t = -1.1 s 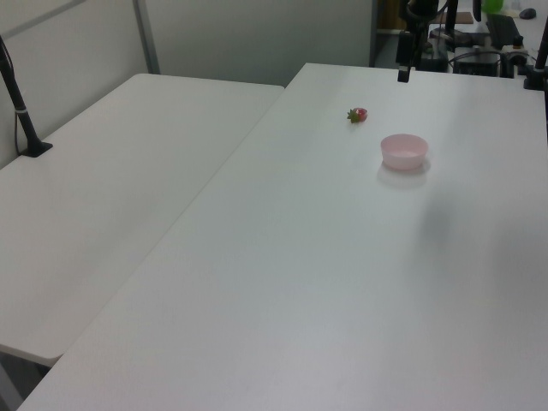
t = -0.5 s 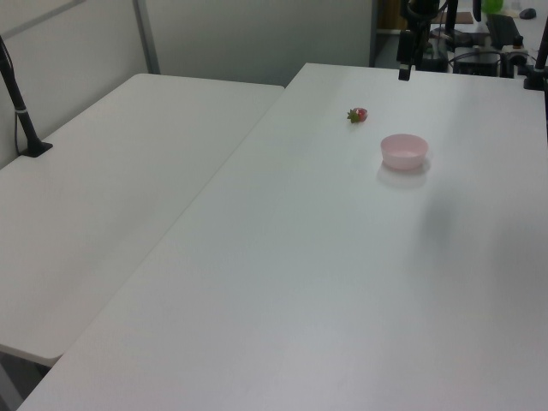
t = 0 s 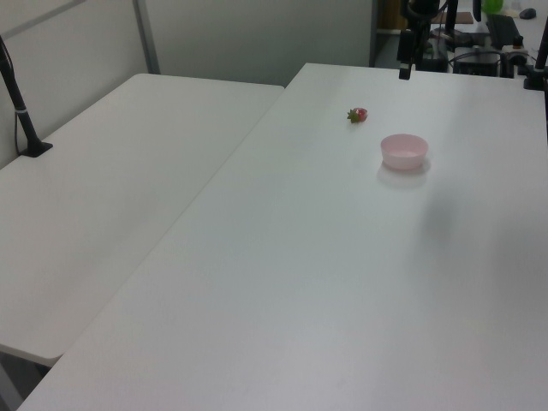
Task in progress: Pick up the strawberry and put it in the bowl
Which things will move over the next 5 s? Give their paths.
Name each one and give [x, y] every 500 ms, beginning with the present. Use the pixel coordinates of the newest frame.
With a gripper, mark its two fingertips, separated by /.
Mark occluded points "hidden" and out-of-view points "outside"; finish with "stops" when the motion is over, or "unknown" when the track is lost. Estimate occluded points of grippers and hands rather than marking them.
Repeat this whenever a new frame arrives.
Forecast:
red strawberry: [357, 115] [357, 115] [357, 115] [357, 115] [357, 115] [360, 114] [365, 111] [365, 101] [371, 83] [389, 97] [401, 125]
gripper: [416, 65]/[405, 79] [396, 66]/[381, 80] [371, 92]/[344, 98] [376, 99]/[347, 99] [378, 104]/[349, 105] [375, 109]/[353, 112] [369, 109]/[358, 111] [369, 98]/[357, 100] [371, 75]/[360, 78] [387, 93]/[376, 97] [397, 121]/[387, 127]

